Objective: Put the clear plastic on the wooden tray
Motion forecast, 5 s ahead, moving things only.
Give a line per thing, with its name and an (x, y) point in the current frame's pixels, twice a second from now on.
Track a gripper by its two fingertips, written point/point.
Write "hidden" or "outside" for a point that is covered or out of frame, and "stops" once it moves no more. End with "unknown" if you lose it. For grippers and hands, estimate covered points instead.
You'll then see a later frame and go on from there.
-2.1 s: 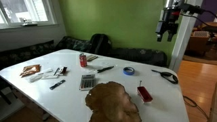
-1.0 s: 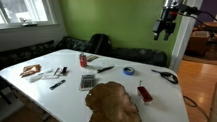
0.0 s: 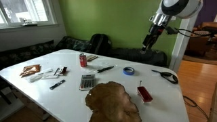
gripper: (149, 49)/(143, 51) (136, 53)/(133, 55) (130, 65)/(132, 67) (129, 65)/(131, 67) (123, 64)/(126, 68) (117, 64)/(123, 69) (111, 61)/(118, 66) (111, 58)/(117, 64) (110, 60)/(115, 67) (108, 60)/(111, 66) (109, 63)/(110, 66)

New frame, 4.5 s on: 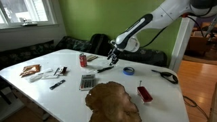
clear plastic cutlery packet: (105, 69) (105, 69) (105, 69) (105, 69) (105, 69) (105, 69) (105, 69) (105, 69) (105, 69) (99, 67) (89, 57)
gripper: (108, 60)/(111, 66) (109, 63)/(110, 66) (109, 65)/(110, 67) (110, 66)/(110, 66) (108, 66)/(108, 68) (107, 64)/(110, 69) (108, 62)/(112, 68) (110, 65)/(112, 68) (111, 67)/(111, 67) (105, 64)/(105, 64) (94, 51)/(94, 51)

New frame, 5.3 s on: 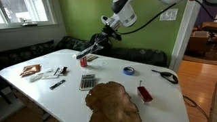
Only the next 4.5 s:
clear plastic cutlery packet: (86, 52) (106, 49) (118, 55) (124, 59) (134, 75) (131, 87) (118, 91) (106, 96) (108, 100) (109, 100)
gripper: (94, 48)/(94, 48) (114, 45)/(114, 45) (121, 49)/(122, 49) (132, 52)/(132, 52) (137, 60)/(138, 60) (138, 78)/(138, 78) (123, 79)/(123, 79) (113, 82)/(113, 82) (111, 84)/(115, 84) (106, 81)/(118, 82)

